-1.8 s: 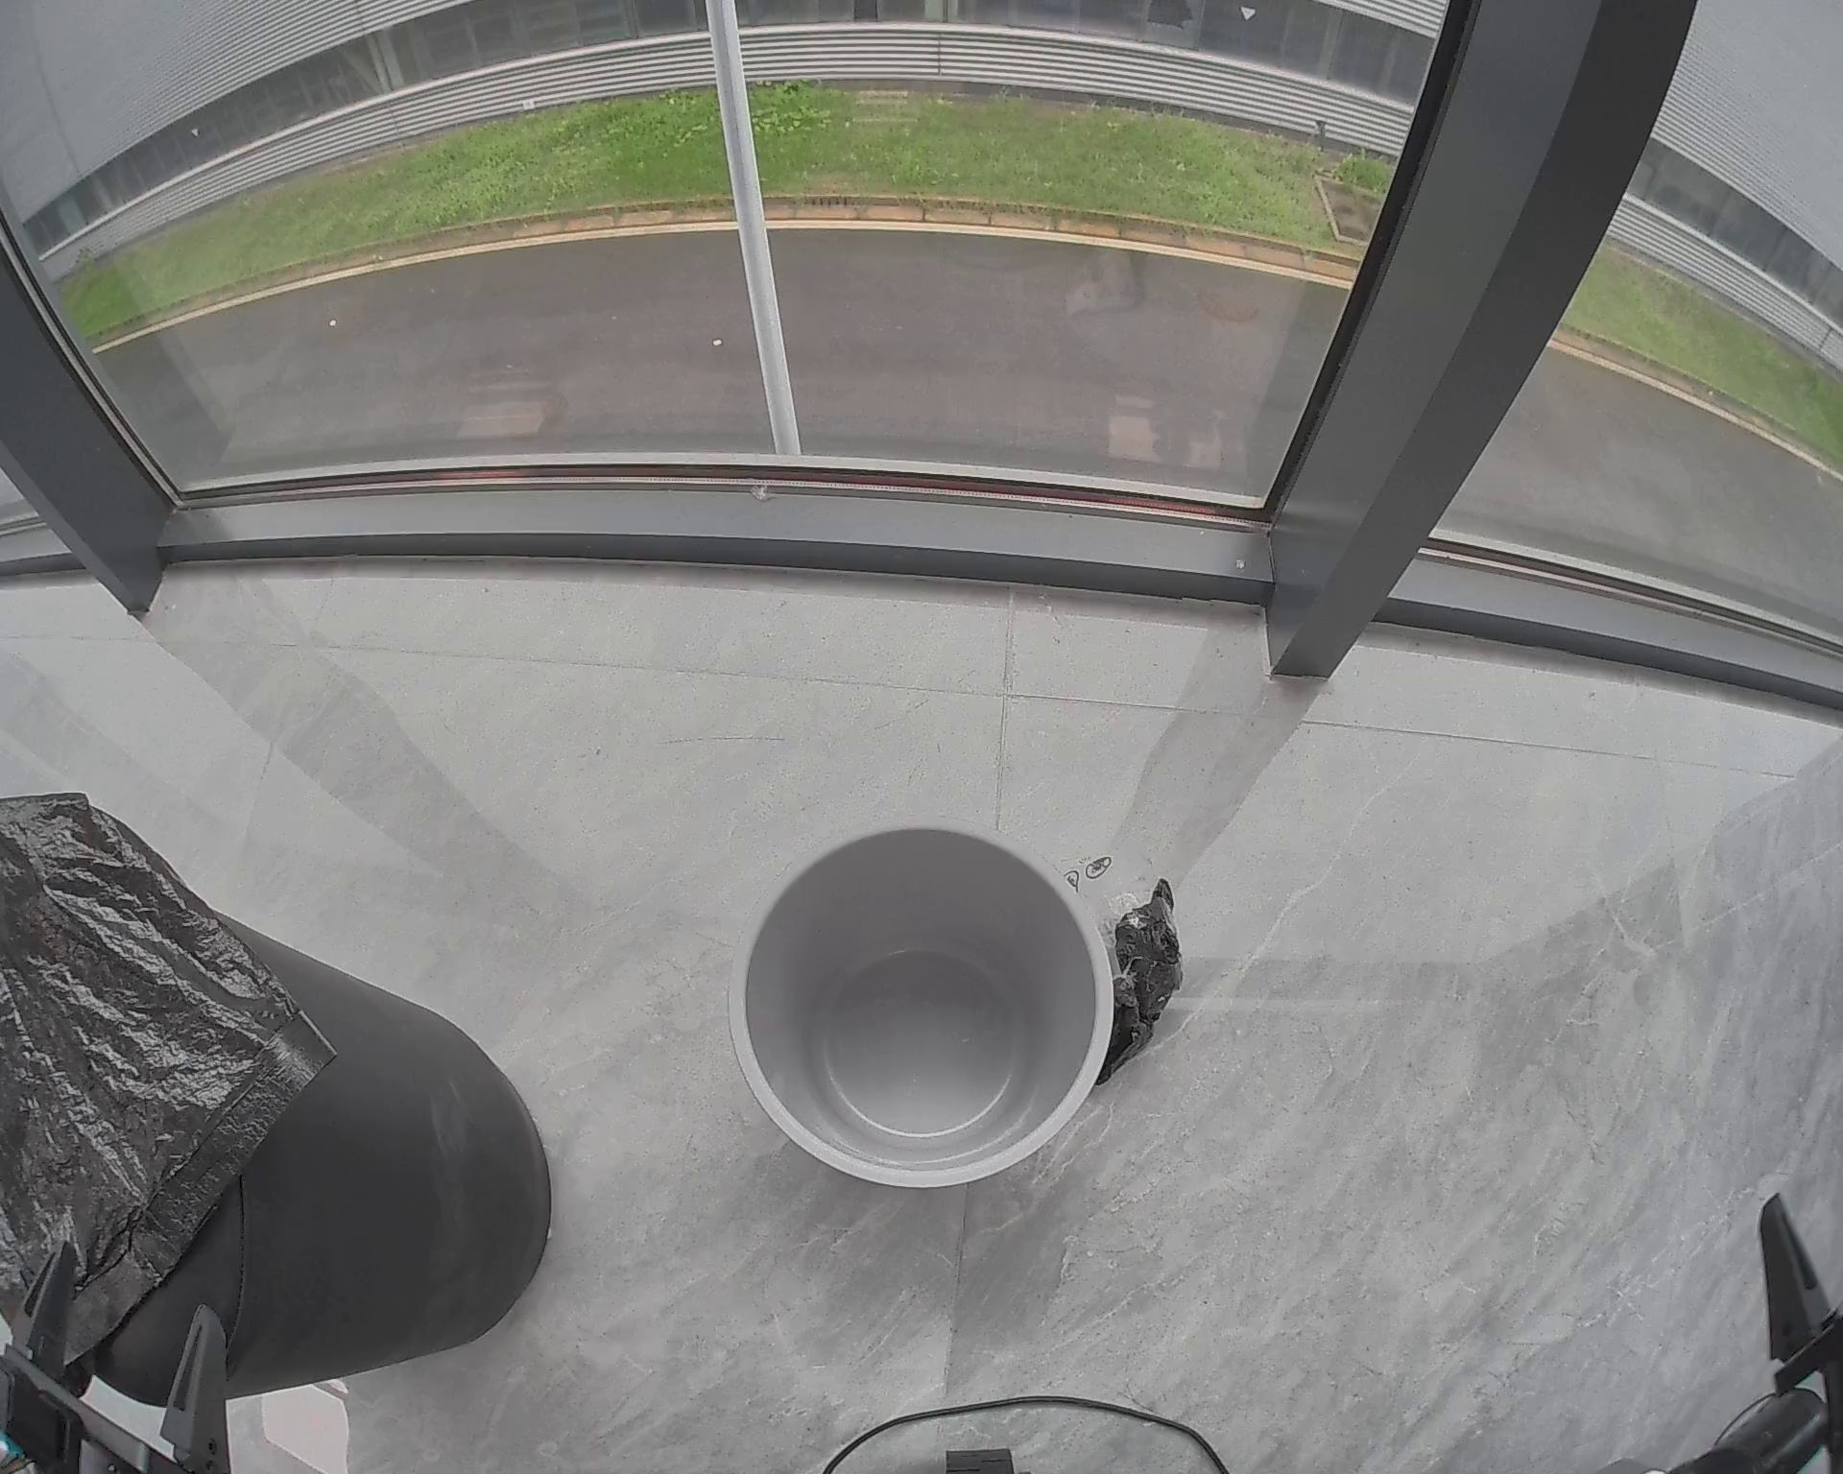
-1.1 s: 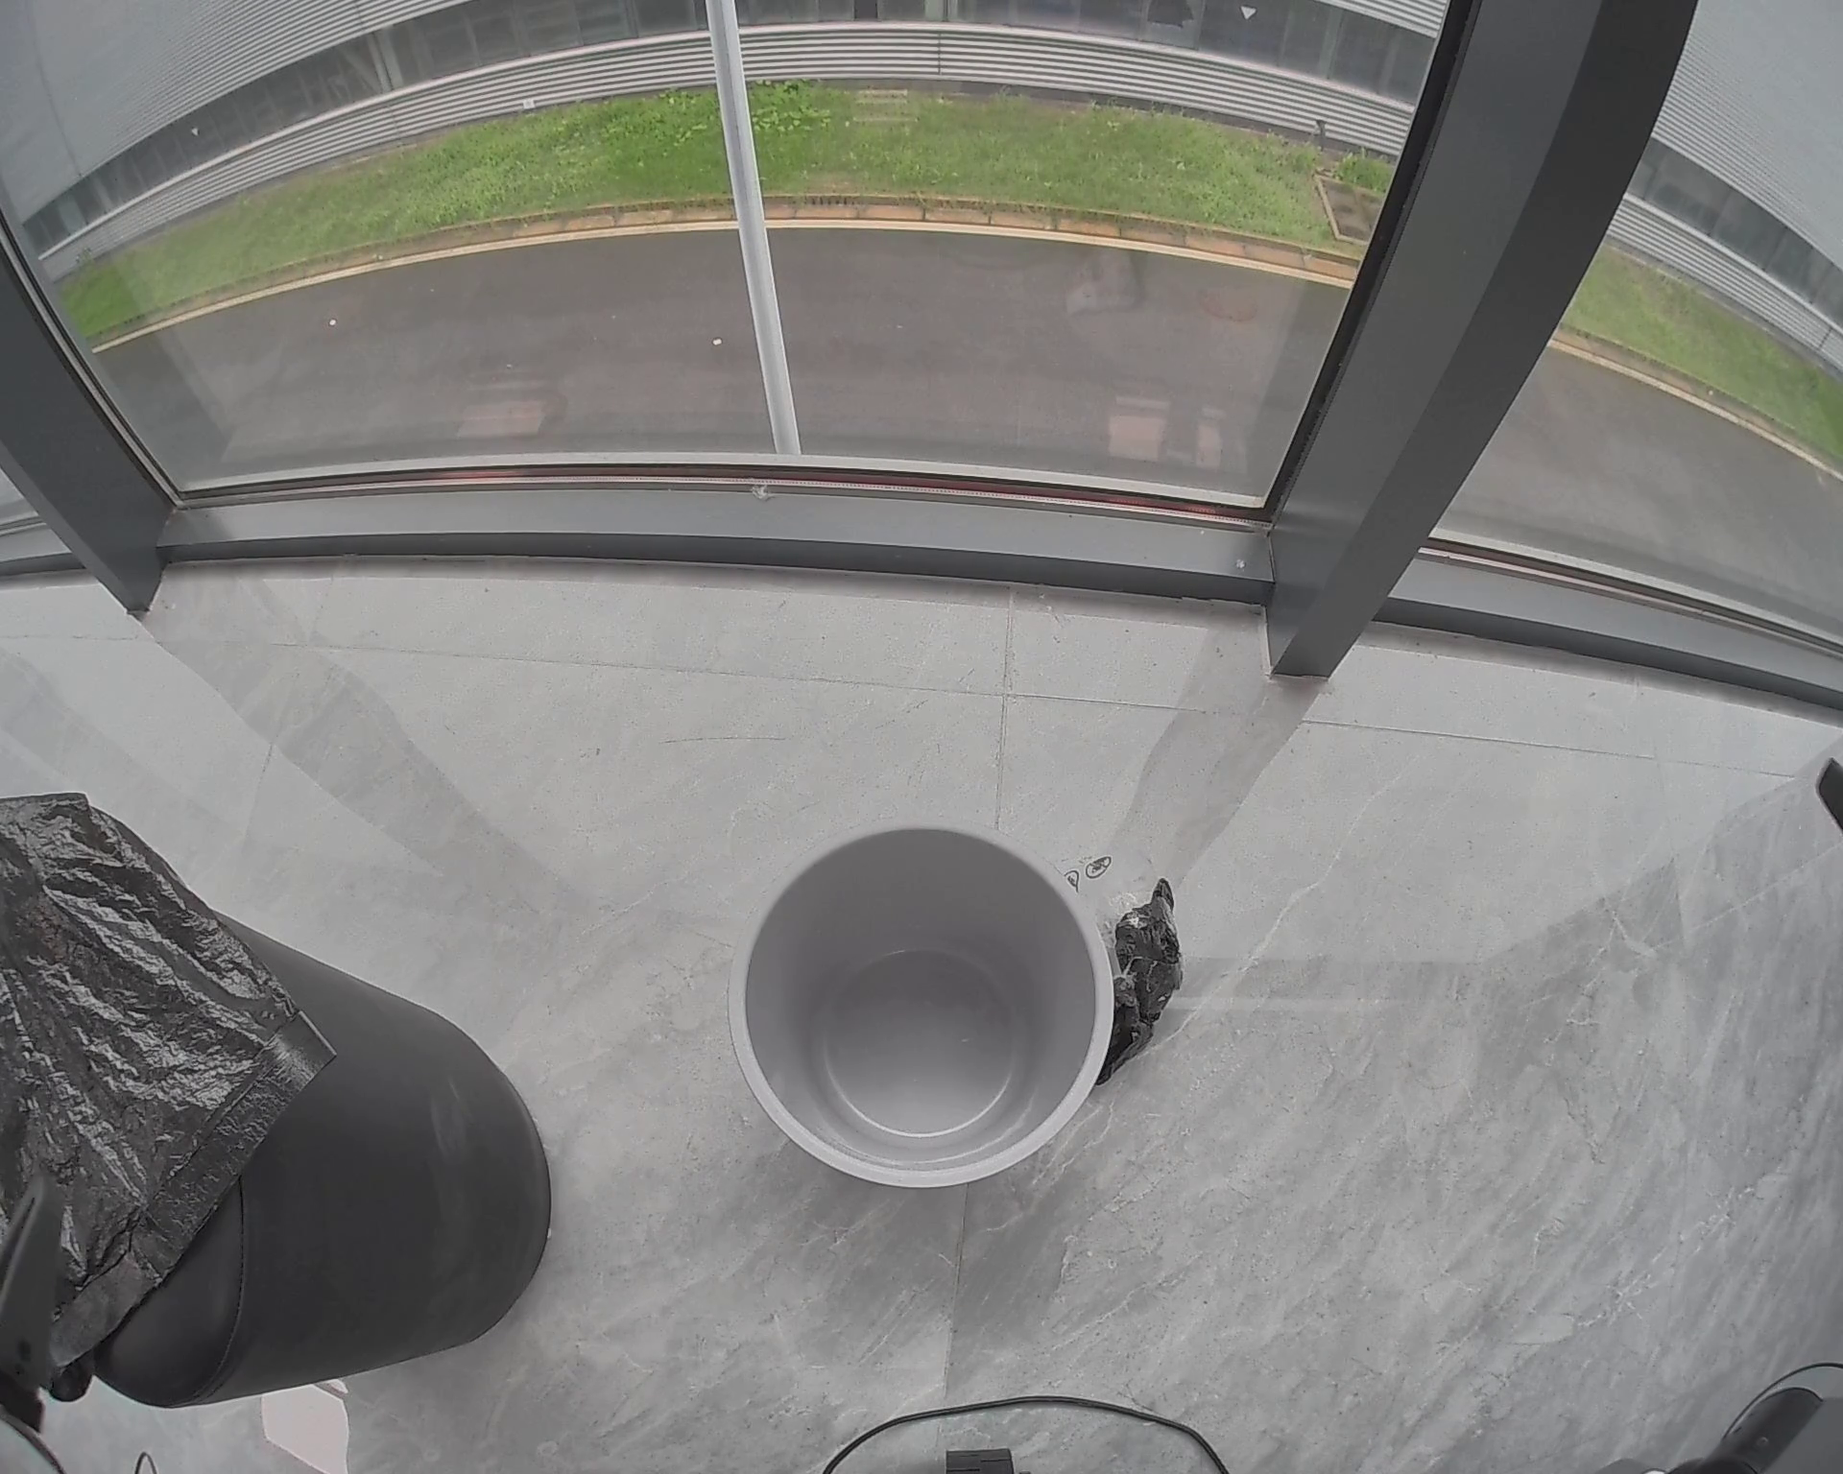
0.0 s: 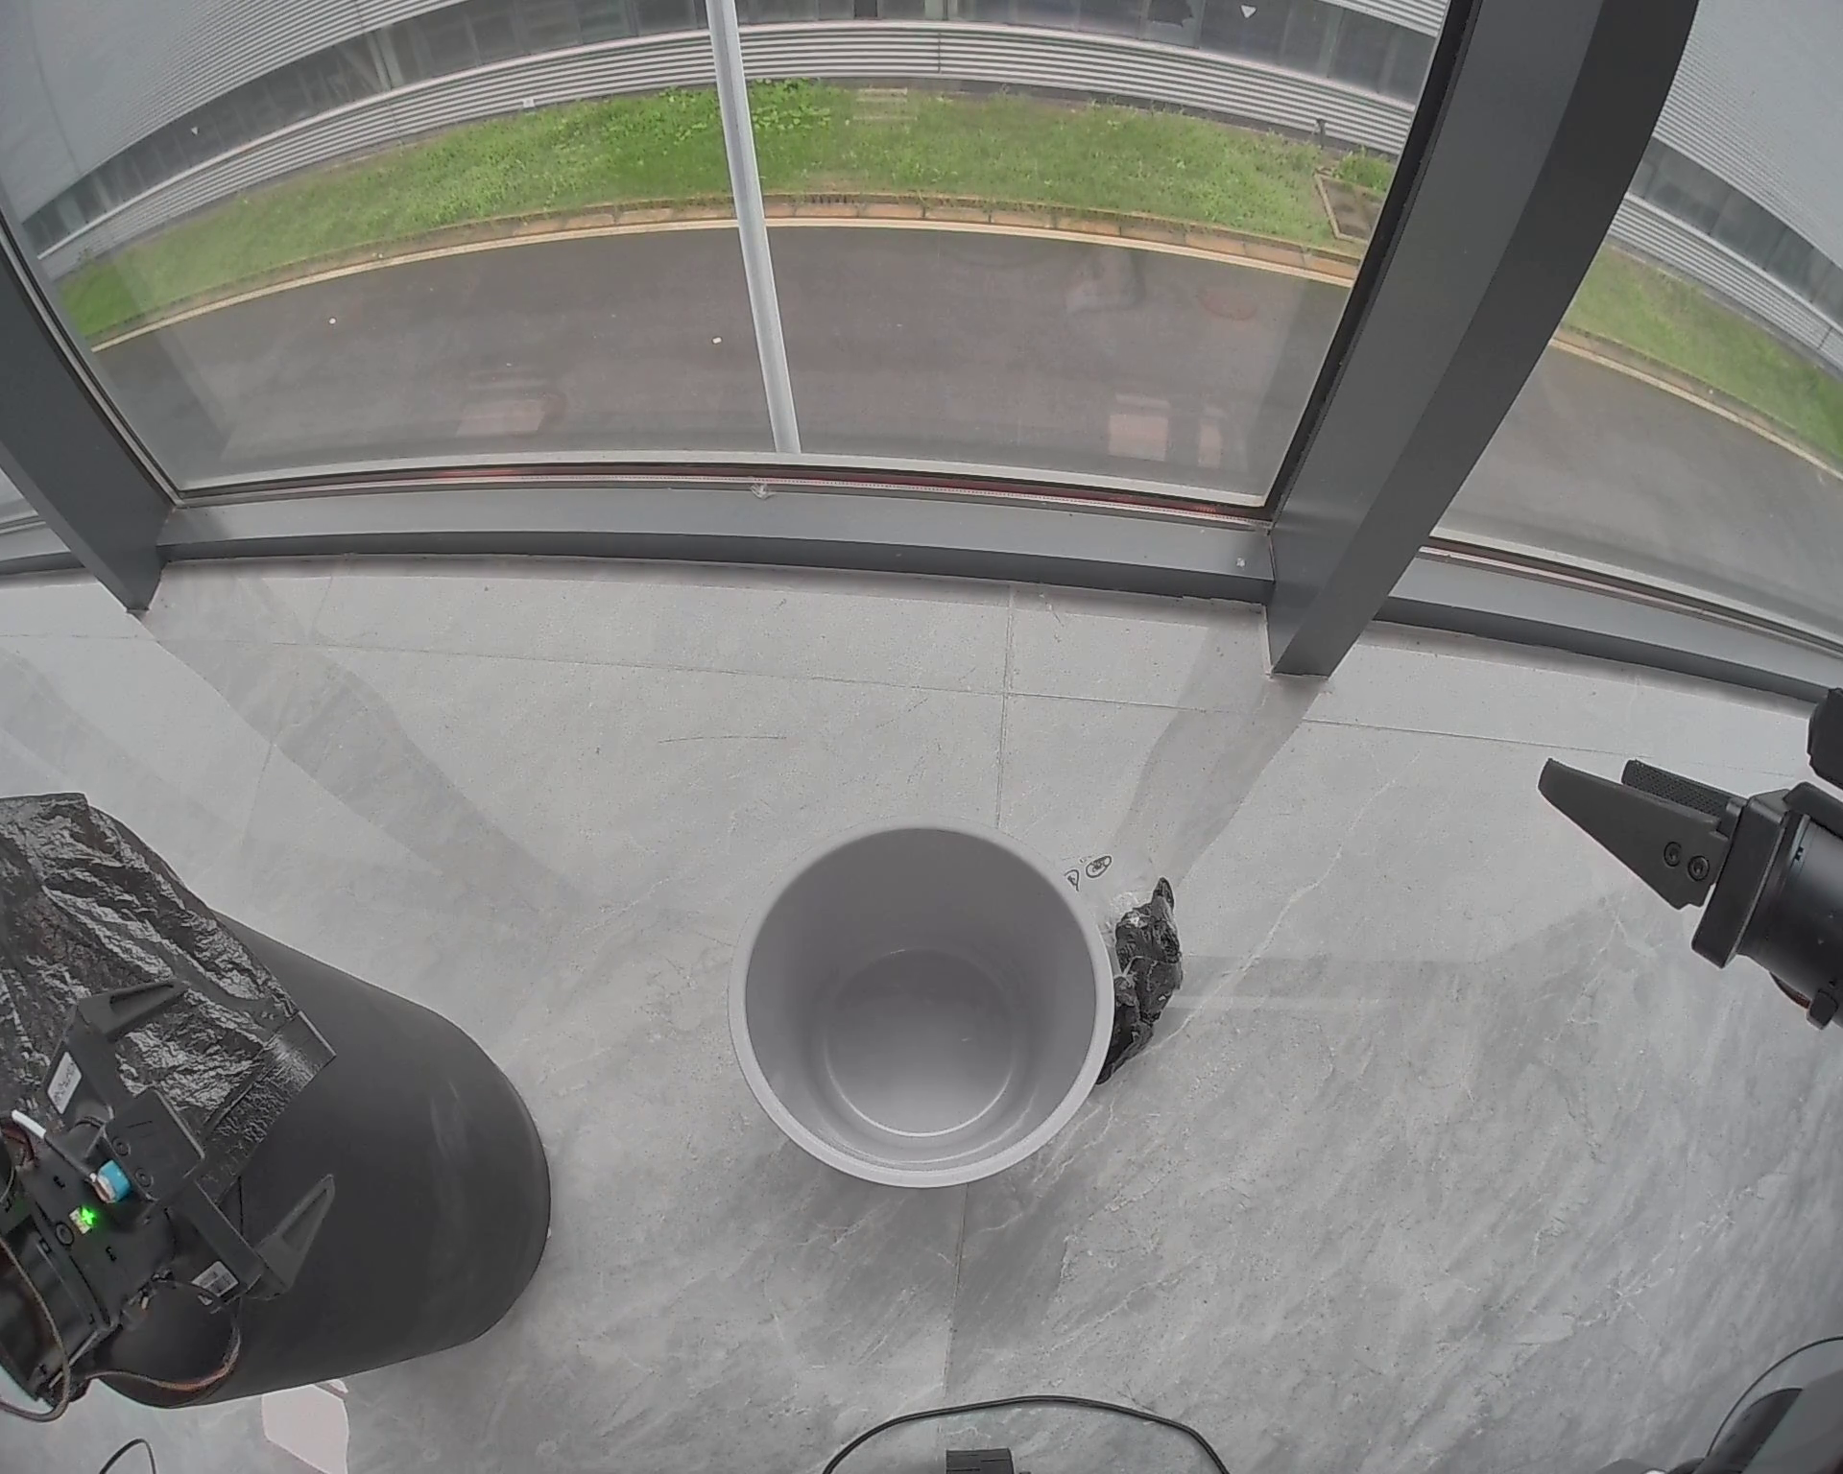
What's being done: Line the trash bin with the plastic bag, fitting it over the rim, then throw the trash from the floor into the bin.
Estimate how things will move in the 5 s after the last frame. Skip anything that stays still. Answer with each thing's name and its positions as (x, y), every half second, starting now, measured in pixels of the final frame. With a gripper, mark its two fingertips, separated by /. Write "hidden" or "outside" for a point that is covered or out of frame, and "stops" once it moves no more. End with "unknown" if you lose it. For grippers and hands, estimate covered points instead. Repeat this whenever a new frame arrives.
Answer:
black plastic bag: (121, 1051) (121, 1051) (121, 1051) (121, 1051) (121, 1051) (120, 1050) (117, 1044) (114, 1039) (137, 1002) (178, 944) (220, 887)
robot's left gripper: (191, 998)/(325, 1179) (233, 912)/(360, 1091) (194, 910)/(317, 1088) (180, 951)/(306, 1126) (177, 951)/(301, 1122) (199, 906)/(323, 1069) (190, 912)/(313, 1072) (182, 908)/(305, 1066) (236, 986)/(242, 993) (215, 901)/(222, 907) (246, 573)/(253, 569)
robot's right gripper: (1558, 771)/(1634, 772) (1555, 774)/(1632, 775) (1561, 769)/(1637, 772) (1563, 766)/(1640, 772) (1564, 764)/(1642, 773) (1565, 764)/(1643, 773) (1565, 764)/(1643, 773) (1565, 766)/(1643, 775) (1564, 766)/(1643, 775) (1566, 760)/(1645, 770) (1516, 577)/(1604, 619)

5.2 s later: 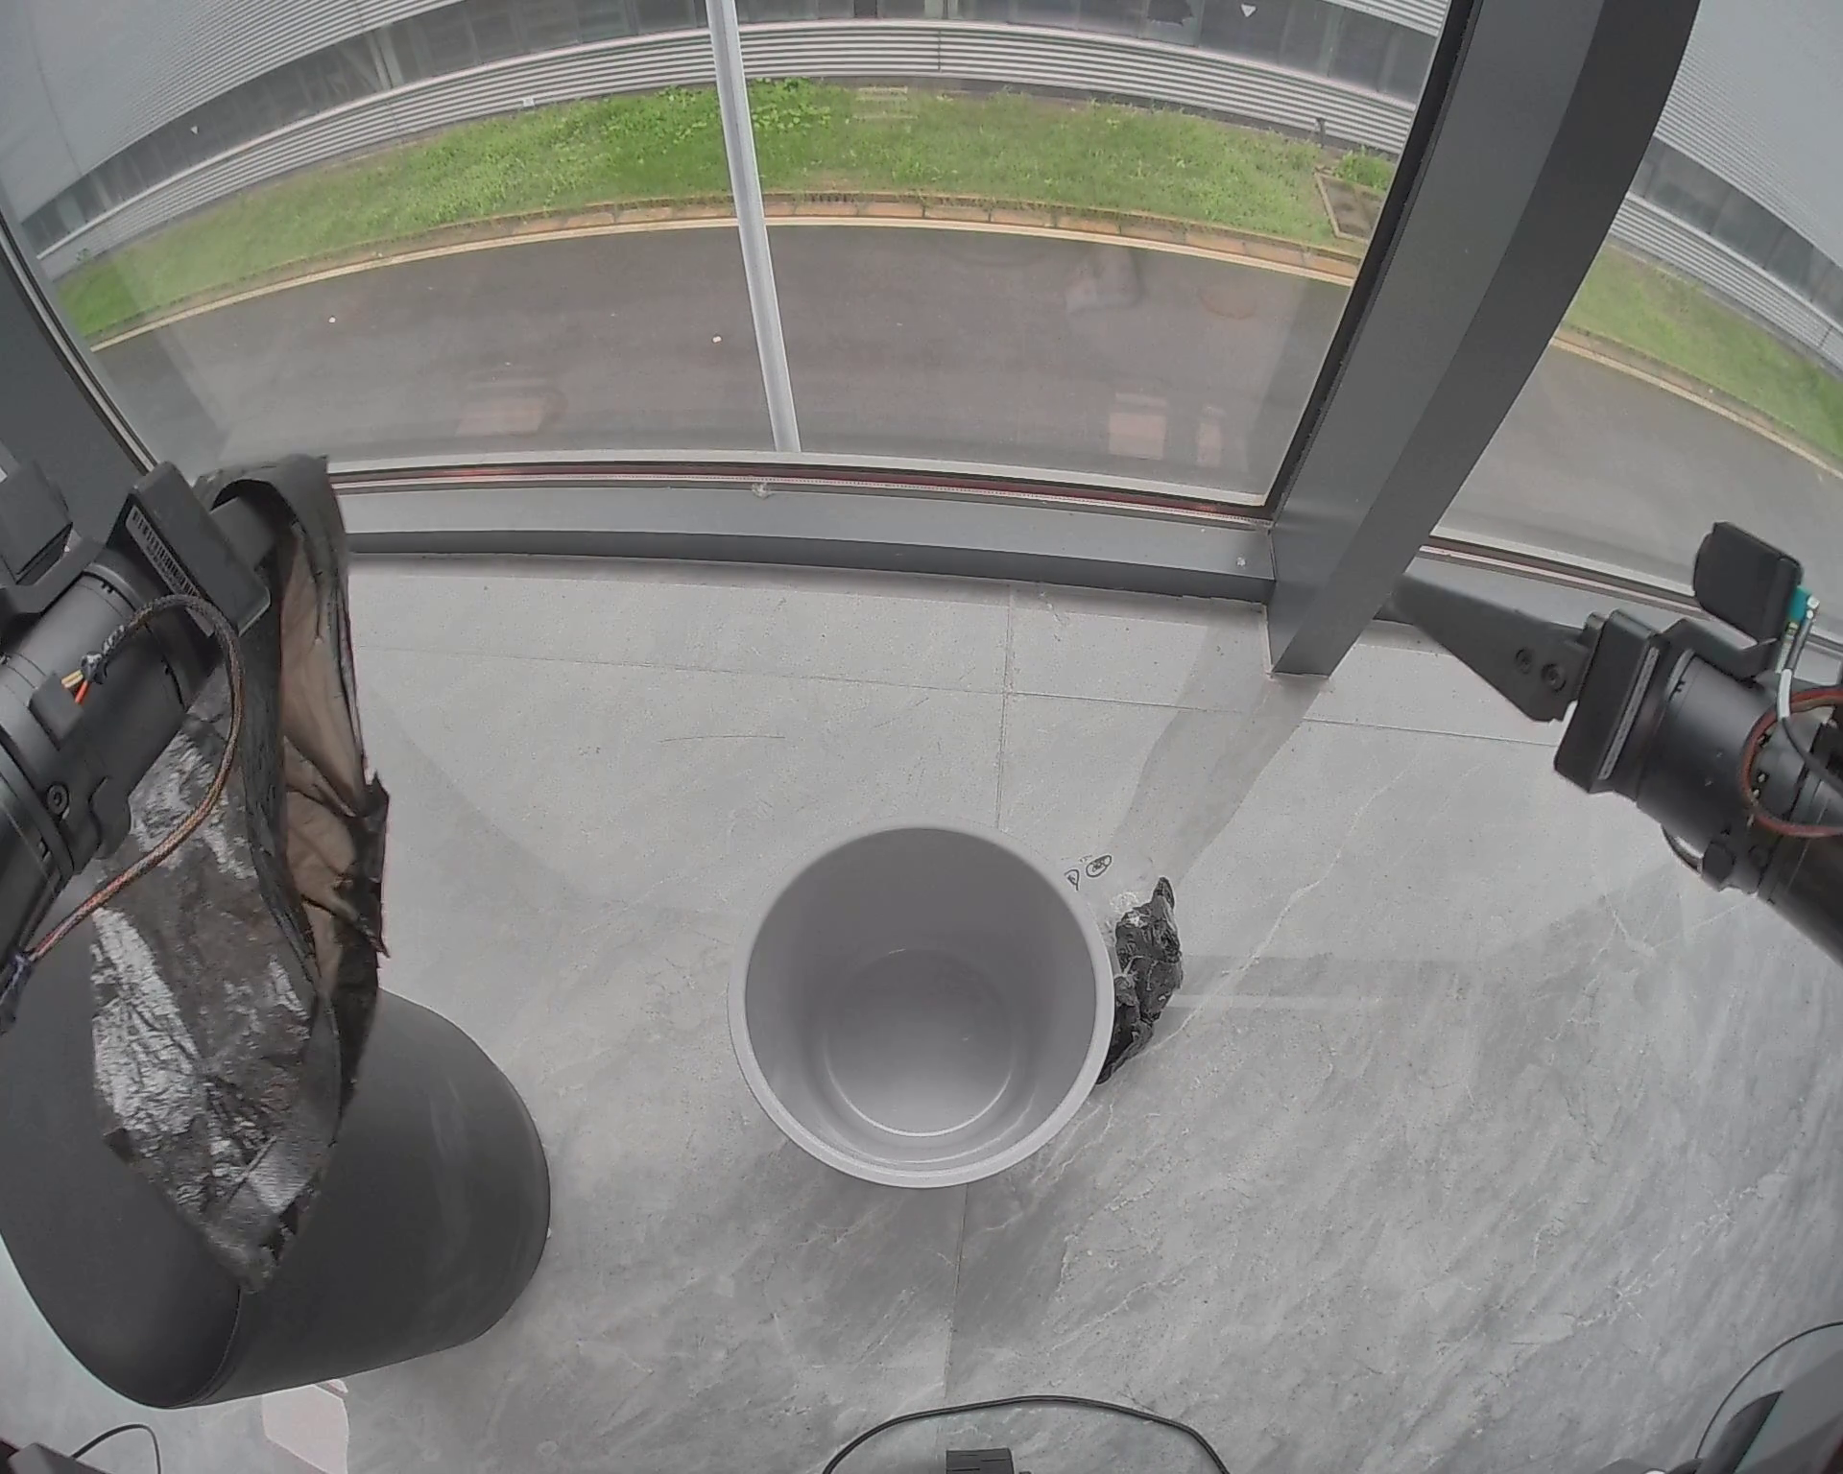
black plastic bag: (236, 864) (493, 703) (605, 567) (659, 561) (691, 582) (686, 578) (686, 596) (695, 632) (784, 842) (931, 1026) (983, 1086)
robot's left gripper: (316, 489)/(321, 483) (446, 372)/(446, 359) (520, 221)/(515, 202) (617, 280)/(612, 261) (662, 314)/(658, 295) (675, 331)/(670, 310) (678, 332)/(673, 311) (683, 369)/(679, 349) (679, 611)/(678, 599) (693, 883)/(697, 879) (696, 1171)/(702, 1170)
robot's right gripper: (1405, 589)/(1511, 625) (1224, 783)/(1359, 769) (1022, 1036)/(1193, 954) (811, 1075)/(1021, 996) (731, 1112)/(932, 1023) (742, 1018)/(936, 928) (753, 1050)/(937, 962) (853, 1009)/(860, 1005) (999, 1083)/(1007, 1077) (1178, 1088)/(1182, 1083) (1278, 945)/(1281, 944)

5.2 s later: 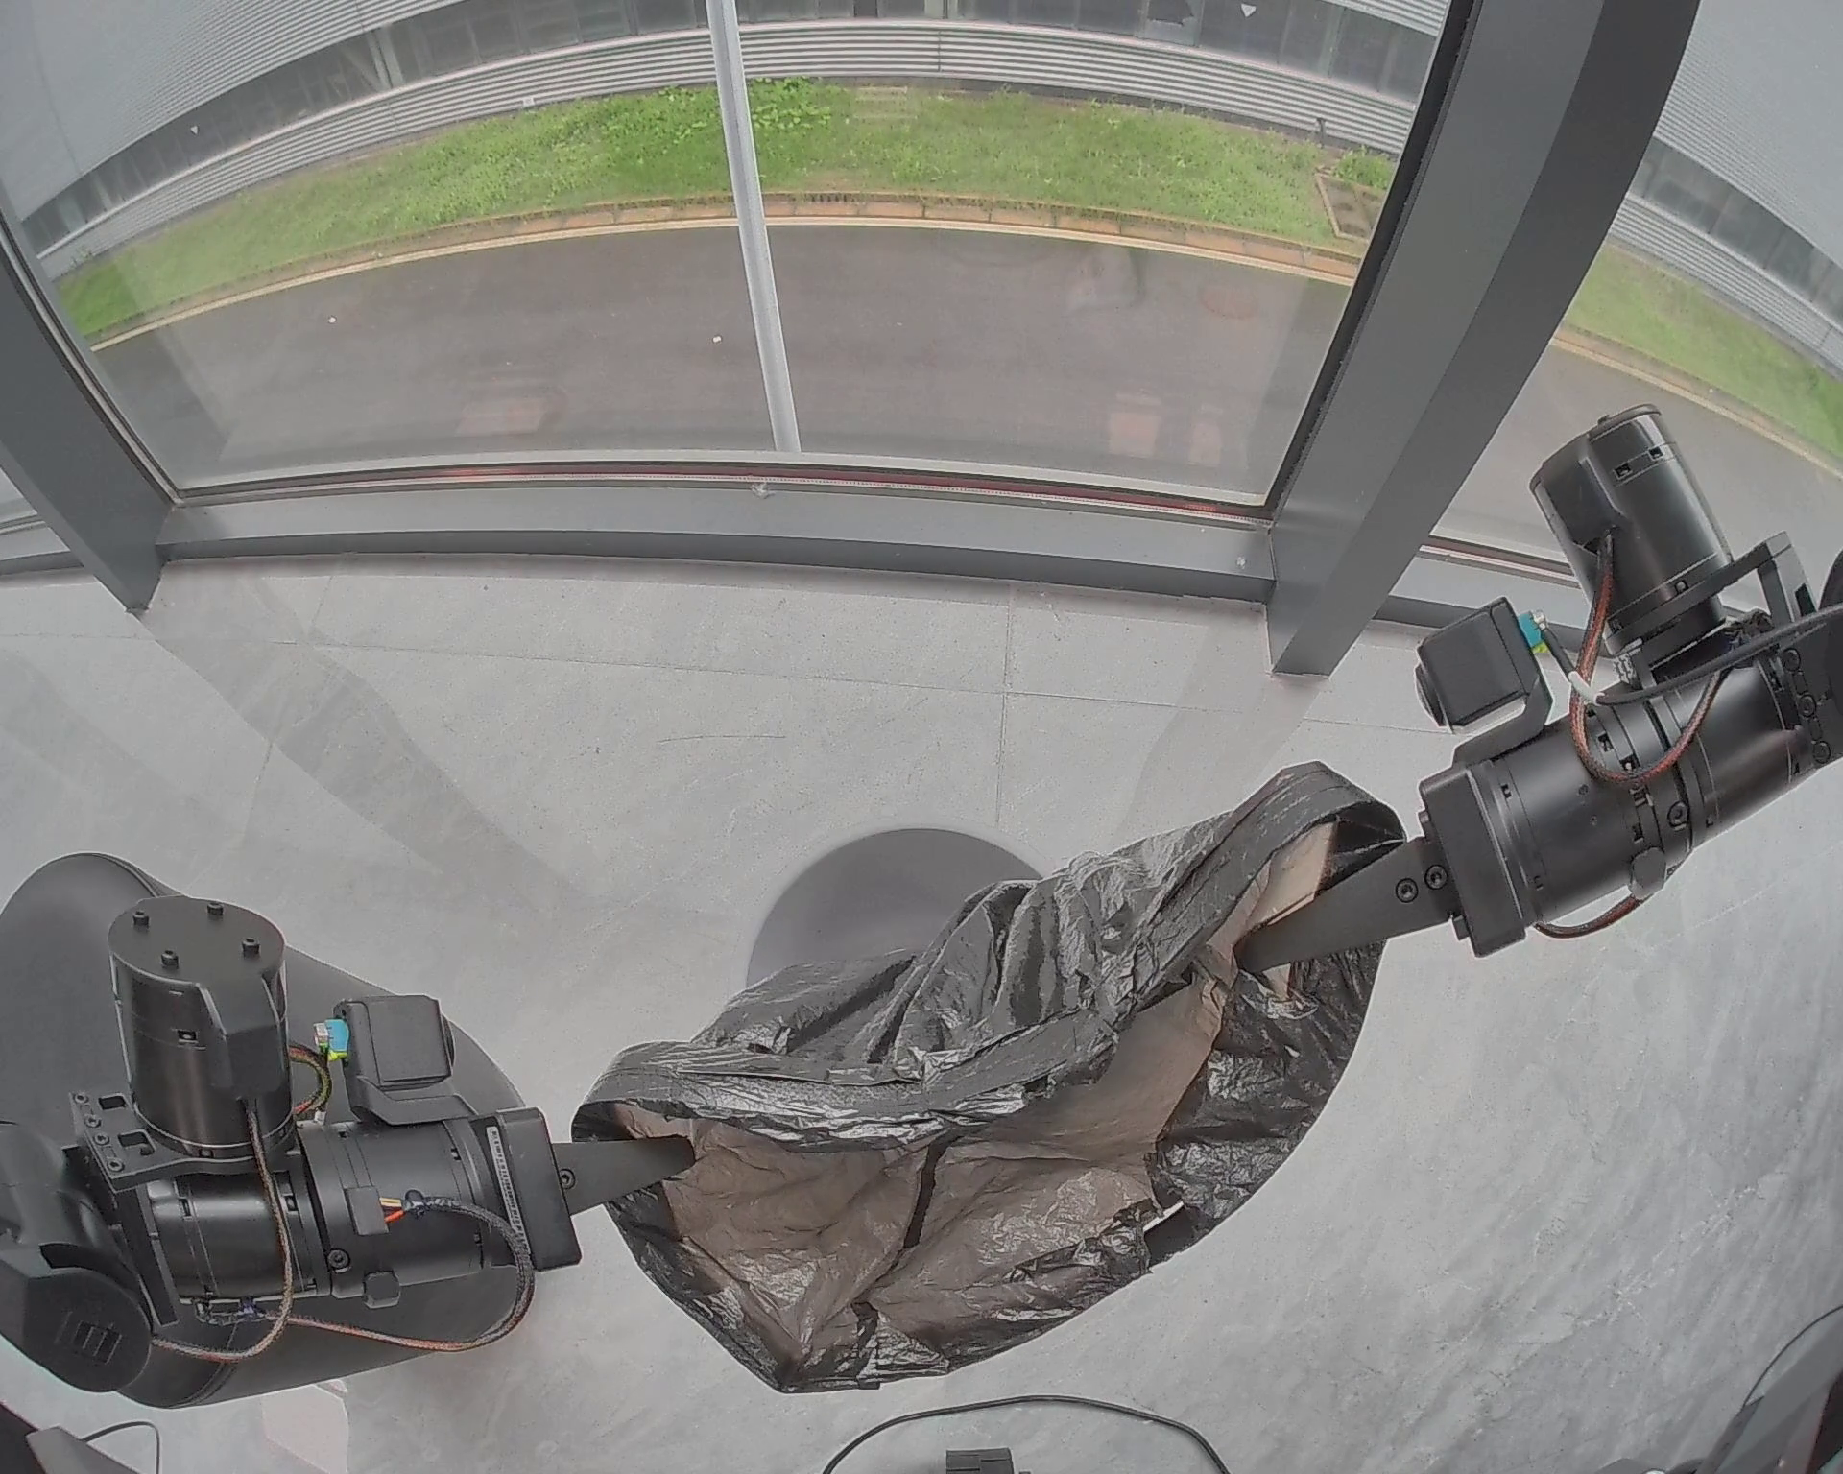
black plastic bag: (994, 1100) (950, 1100) (910, 1157) (884, 1100) (910, 1028) (935, 1050) (946, 1058) (953, 1054) (945, 1049) (938, 1044) (930, 1038)
robot's left gripper: (688, 1160)/(694, 1159) (658, 1169)/(664, 1169) (647, 1177)/(652, 1177) (650, 1141)/(655, 1140) (738, 1042)/(742, 1041) (755, 1084)/(760, 1082) (763, 1101)/(767, 1099) (767, 1085)/(772, 1083) (771, 1059)/(776, 1057) (768, 1047)/(773, 1044) (762, 1022)/(767, 1020)
robot's right gripper: (1254, 953)/(1257, 952) (1186, 1013)/(1189, 1011) (1113, 1101)/(1117, 1098) (1083, 1040)/(1087, 1039) (1073, 969)/(1077, 968) (1115, 1030)/(1119, 1029) (1139, 1033)/(1142, 1032) (1155, 1044)/(1158, 1042) (1107, 1057)/(1189, 1027) (1131, 1007)/(1215, 973) (1048, 1030)/(1180, 948)

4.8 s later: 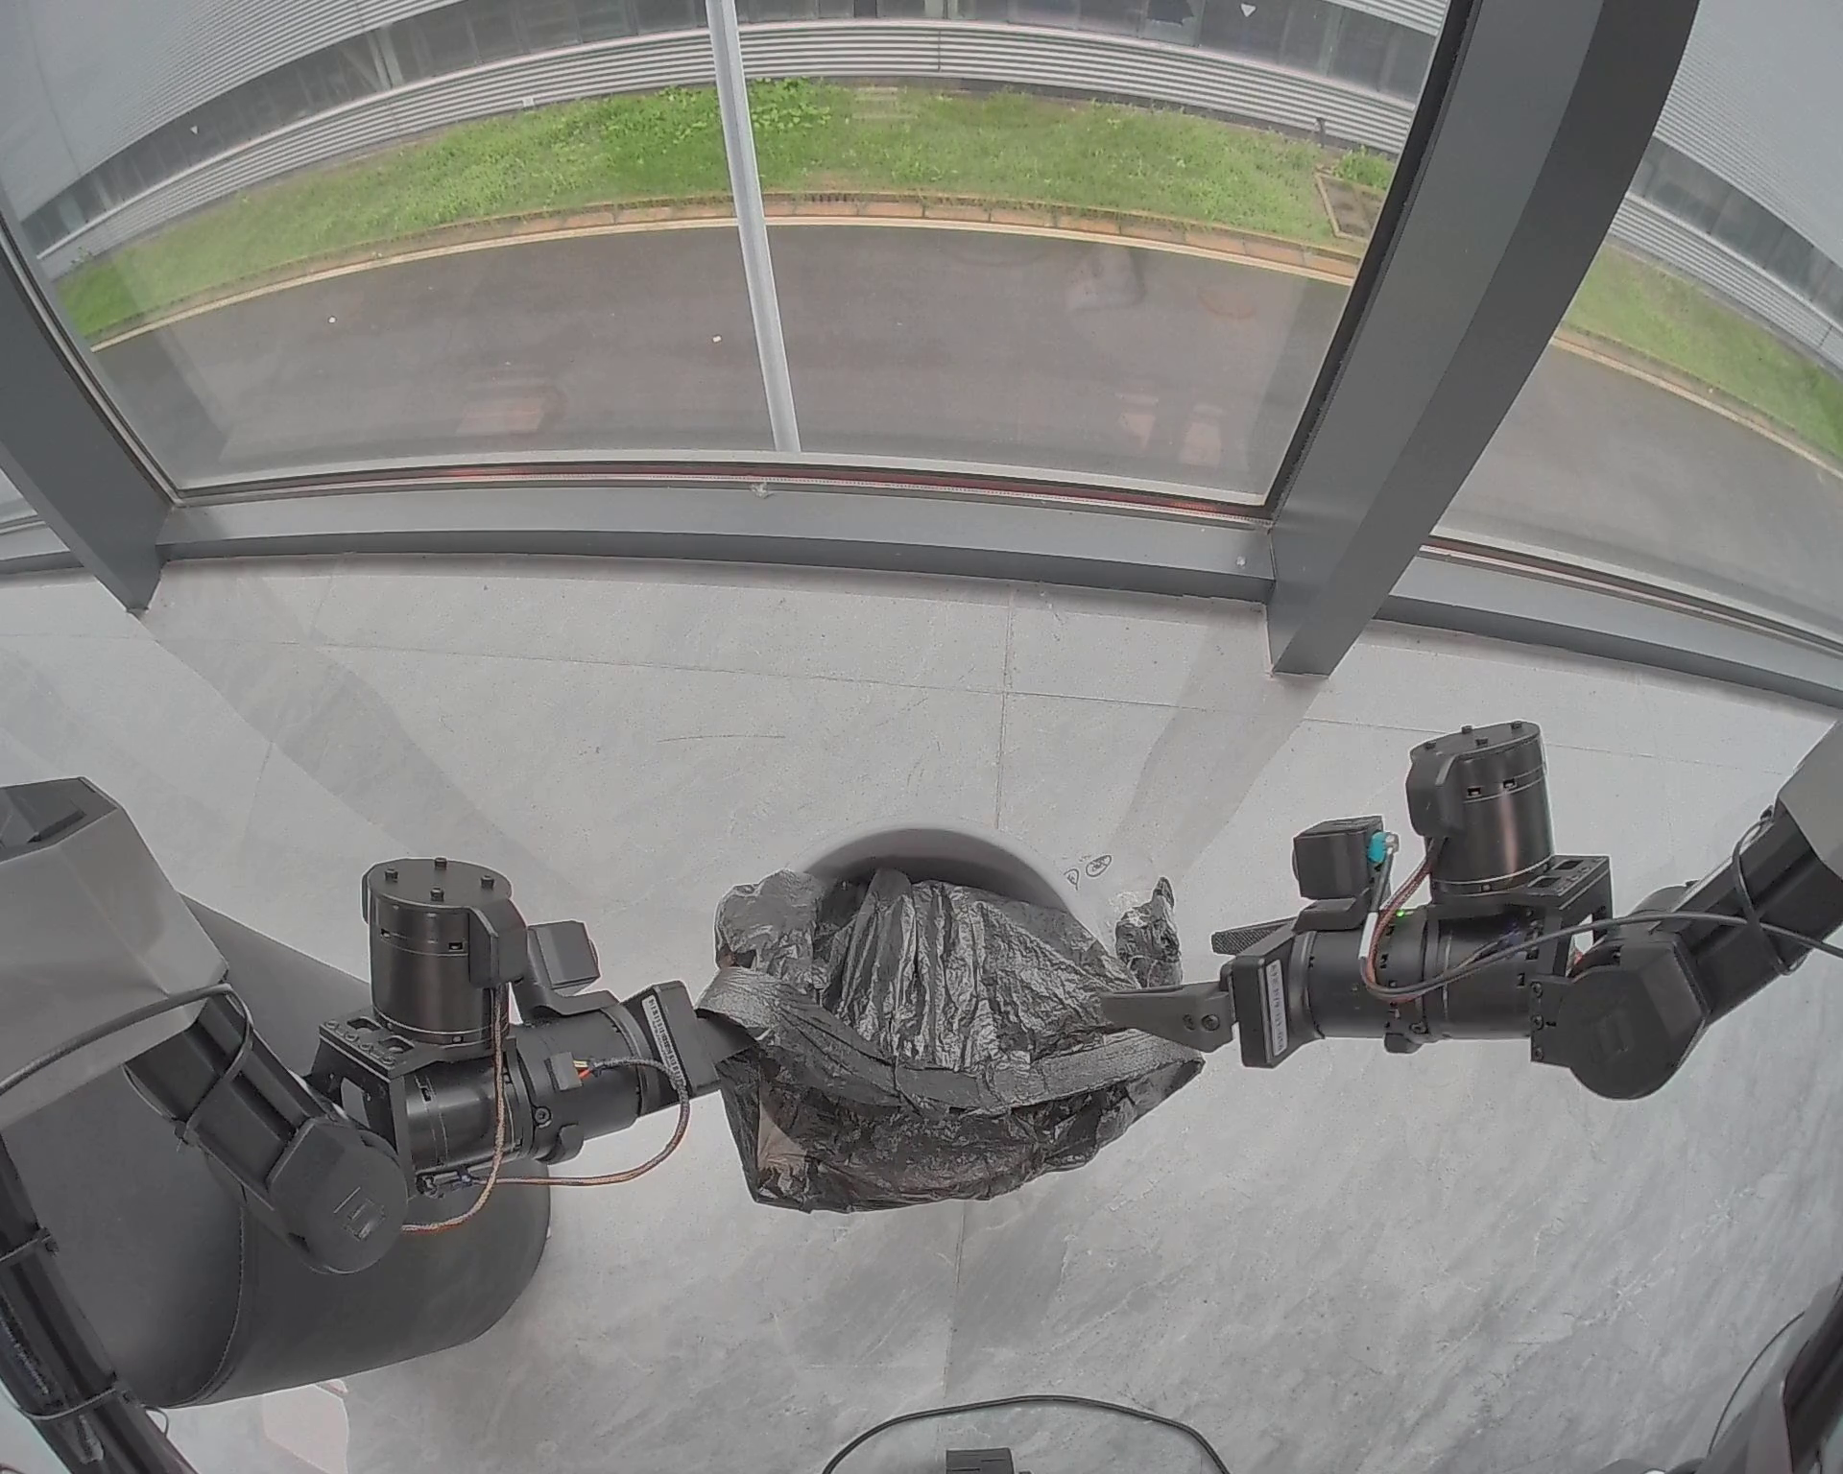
black plastic bag: (936, 1042) (921, 1031) (918, 1029) (916, 1027) (918, 1022) (928, 1007) (930, 991) (926, 977) (919, 970) (907, 979) (906, 978)
robot's left gripper: (763, 1035)/(768, 1033) (761, 998)/(765, 996) (761, 977)/(765, 975) (760, 985)/(765, 982) (755, 984)/(760, 981) (742, 963)/(747, 961) (739, 936)/(743, 935) (736, 892)/(740, 891) (709, 891)/(714, 889) (706, 904)/(710, 903) (705, 908)/(709, 906)
robot's right gripper: (1111, 1002)/(1216, 945) (927, 1115)/(1065, 1008) (889, 1139)/(1020, 1034) (907, 1118)/(1032, 1016) (984, 1022)/(989, 1018) (1010, 887)/(1016, 883) (1009, 808)/(1014, 805) (999, 788)/(1004, 785) (1000, 775)/(1006, 772) (998, 791)/(1004, 788) (998, 791)/(1004, 789)

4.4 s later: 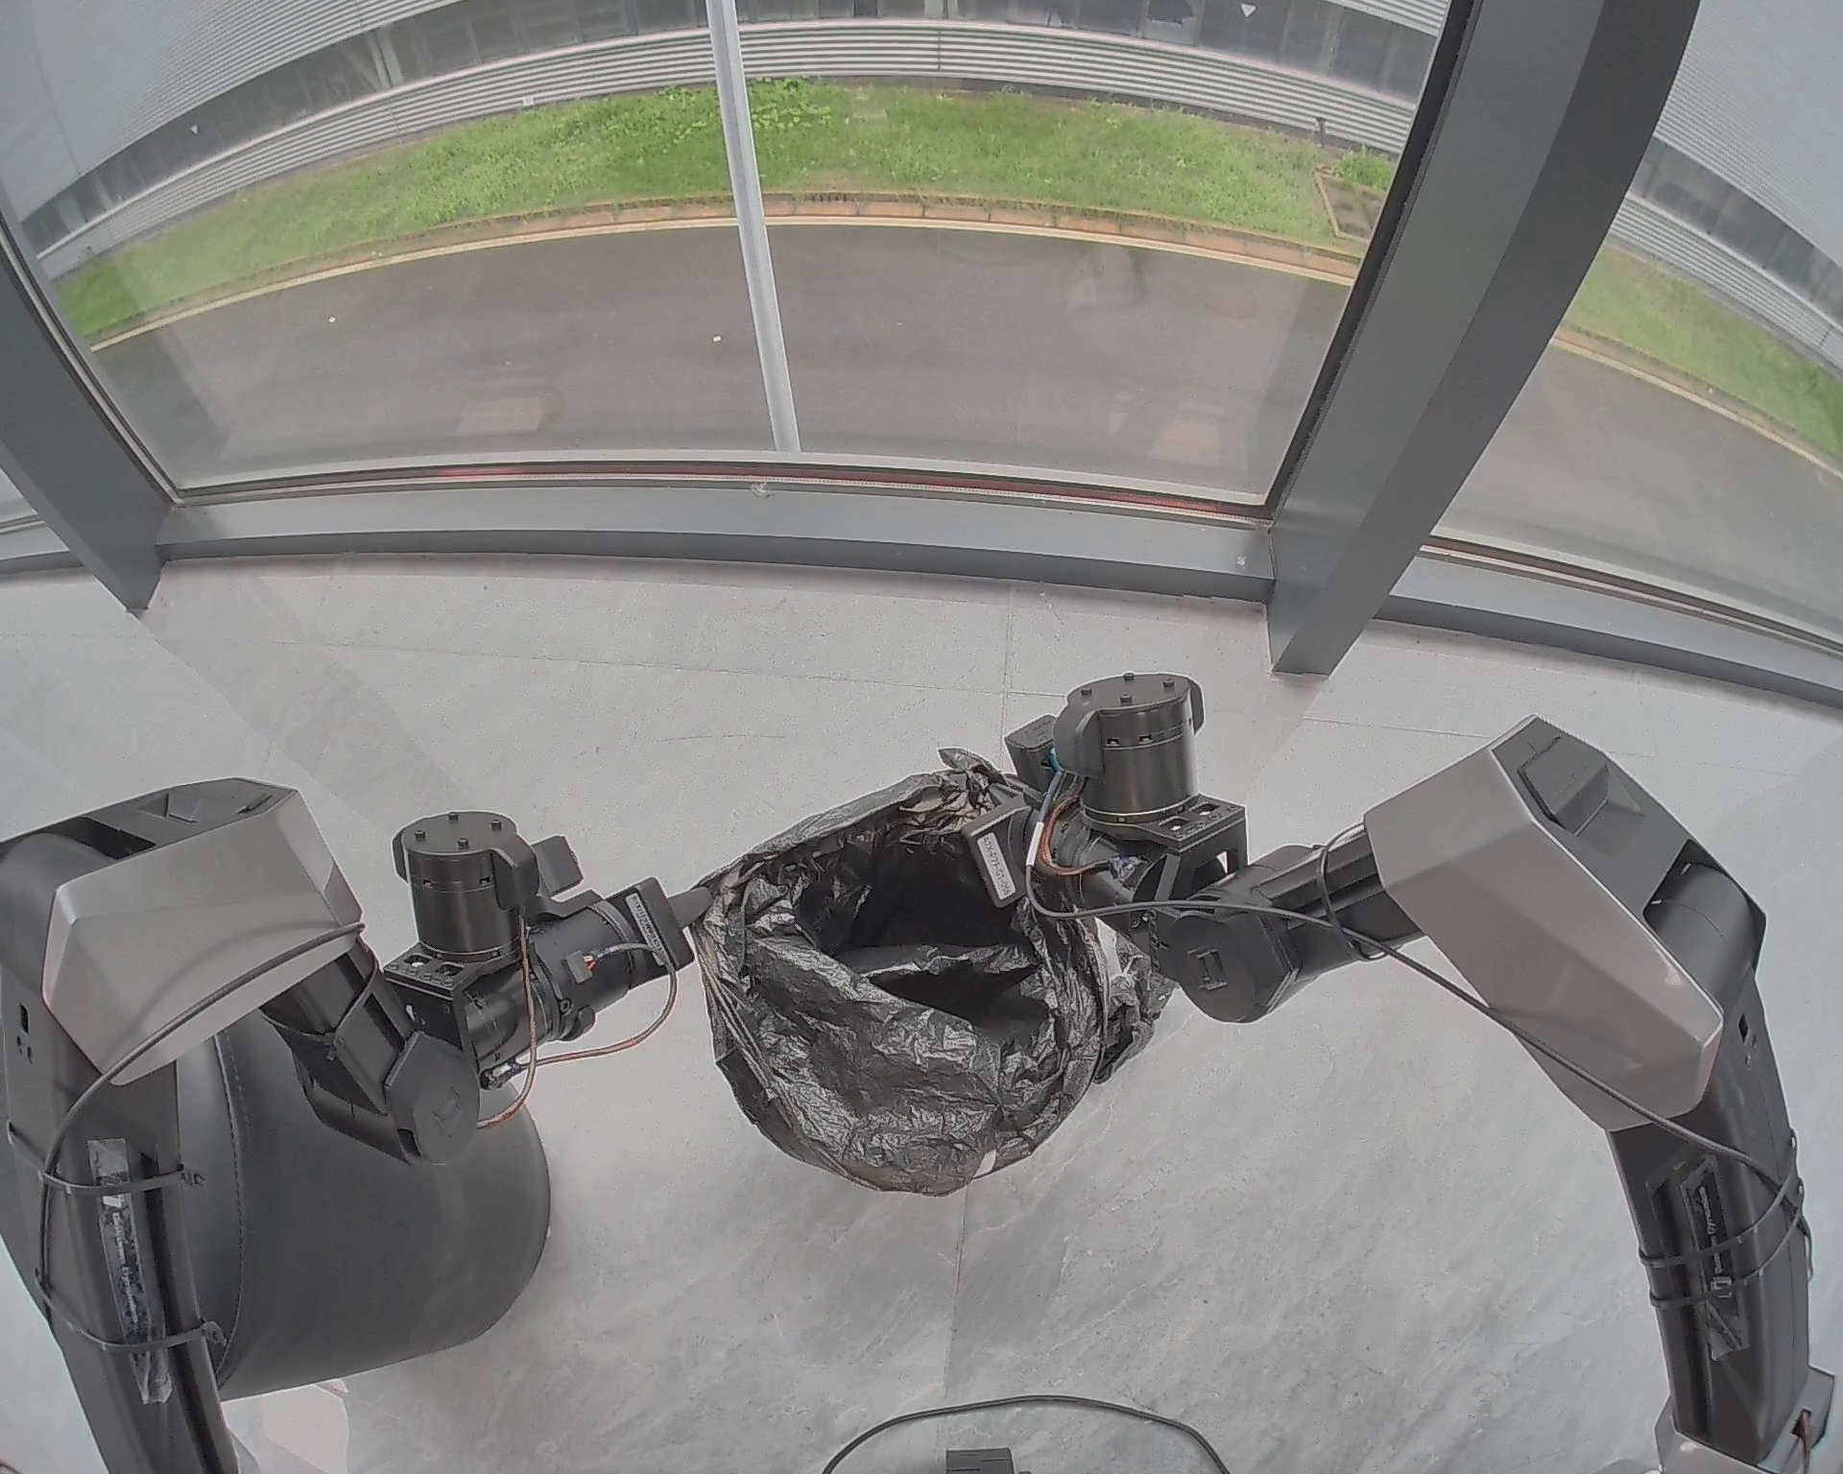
robot's left gripper: (706, 902)/(710, 900) (705, 909)/(710, 907) (686, 920)/(690, 918) (677, 938)/(692, 932) (639, 953)/(731, 916) (611, 961)/(709, 931) (611, 985)/(709, 959) (615, 987)/(713, 961) (613, 979)/(711, 952) stops
robot's right gripper: (999, 790)/(1004, 787) (998, 792)/(1003, 789) (998, 791)/(1004, 789) (999, 792)/(1004, 789) (999, 790)/(1005, 787) (1000, 792)/(1005, 789) (1014, 788)/(1019, 786) (963, 800)/(1069, 751) (932, 778)/(1063, 721) (883, 780)/(1018, 720) (925, 785)/(1048, 737)

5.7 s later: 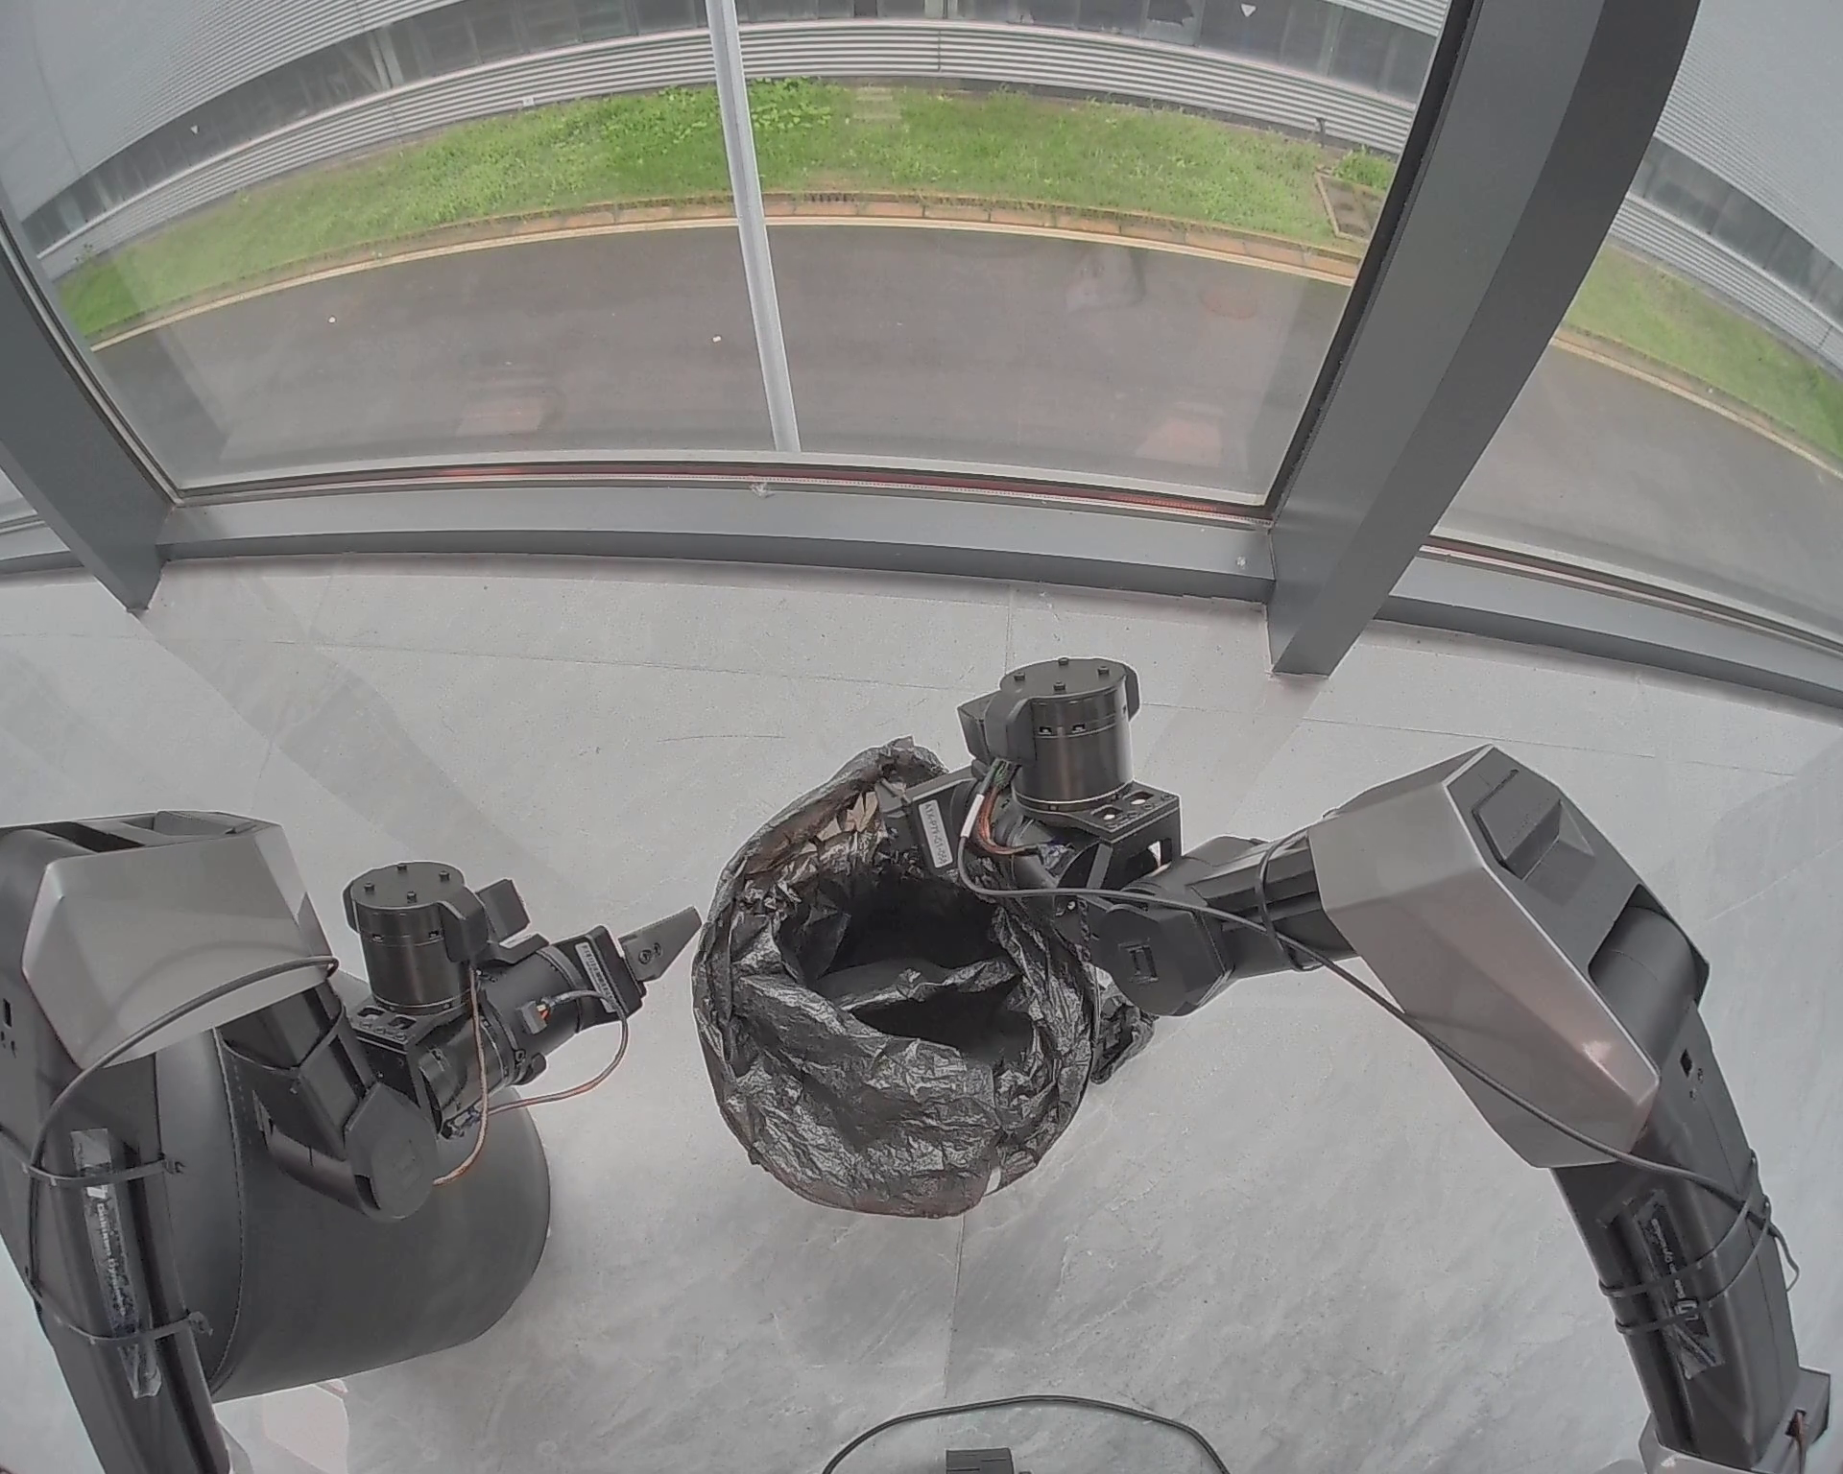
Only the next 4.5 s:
robot's left gripper: (598, 951)/(697, 922) (589, 910)/(693, 881) (634, 860)/(745, 847) (668, 868)/(779, 858) (649, 858)/(754, 842) (631, 886)/(733, 869) (635, 940)/(736, 925) (636, 953)/(737, 938) stops
robot's right gripper: (889, 783)/(1020, 733) (852, 846)/(994, 782) (1017, 773)/(1162, 735) (1106, 737)/(1249, 714) (1119, 760)/(1260, 739) (1111, 783)/(1250, 760) (1092, 804)/(1231, 778) (1008, 924)/(1153, 875) (1012, 912)/(1151, 868) (1043, 875)/(1179, 834)

